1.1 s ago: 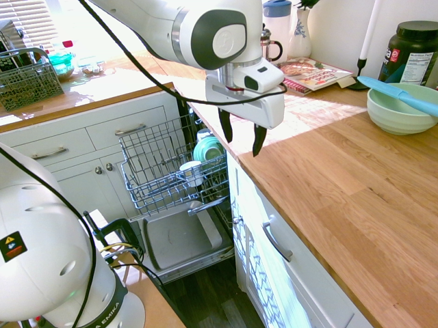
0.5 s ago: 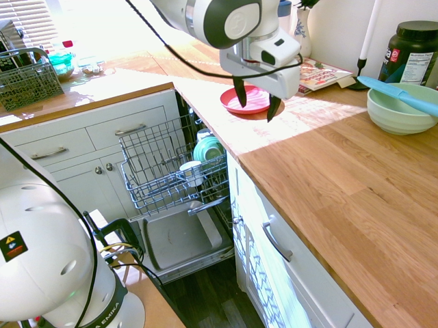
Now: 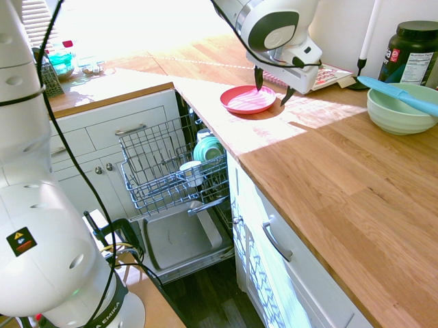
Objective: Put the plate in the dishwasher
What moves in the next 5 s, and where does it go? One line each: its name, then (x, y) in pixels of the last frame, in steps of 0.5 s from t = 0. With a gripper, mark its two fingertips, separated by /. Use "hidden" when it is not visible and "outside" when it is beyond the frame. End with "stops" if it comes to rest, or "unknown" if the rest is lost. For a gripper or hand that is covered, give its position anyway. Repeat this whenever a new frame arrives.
red plate: (248, 100) (248, 100) (247, 99) (244, 98) (239, 98) (233, 98) (216, 79) (173, 91) (156, 135) (158, 142) (160, 148)
robot gripper: (259, 91)/(281, 105) (250, 95)/(272, 108) (246, 97)/(268, 108) (247, 101)/(264, 109) (251, 104)/(258, 109) (254, 100)/(257, 103) (237, 70)/(239, 73) (187, 74)/(190, 75) (161, 115)/(164, 114) (159, 121)/(163, 120) (157, 128)/(161, 126)

